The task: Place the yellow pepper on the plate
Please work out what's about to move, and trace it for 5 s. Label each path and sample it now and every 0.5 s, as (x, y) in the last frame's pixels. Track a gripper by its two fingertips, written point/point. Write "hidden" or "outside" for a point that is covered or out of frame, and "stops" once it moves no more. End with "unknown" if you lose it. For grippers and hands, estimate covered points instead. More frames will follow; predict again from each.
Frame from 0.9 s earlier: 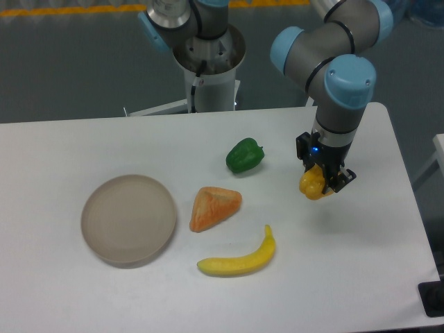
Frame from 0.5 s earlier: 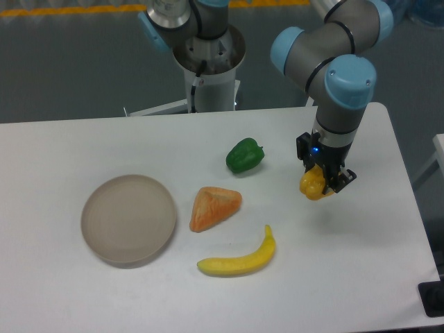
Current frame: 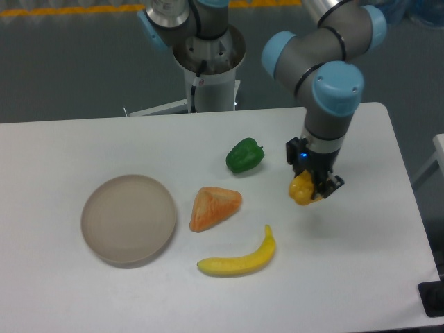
yellow pepper: (305, 189) (250, 201) (186, 204) (156, 205) (139, 206) (135, 206) stops
gripper: (312, 189)/(305, 183) (255, 205)/(248, 198) (189, 209)/(184, 202) (155, 209)/(149, 201) (135, 211)/(129, 199) (138, 218)/(120, 188) (154, 220)/(133, 192) (245, 221)/(215, 195) (313, 206)/(283, 179) (329, 193)/(303, 164) (328, 193)/(302, 164)

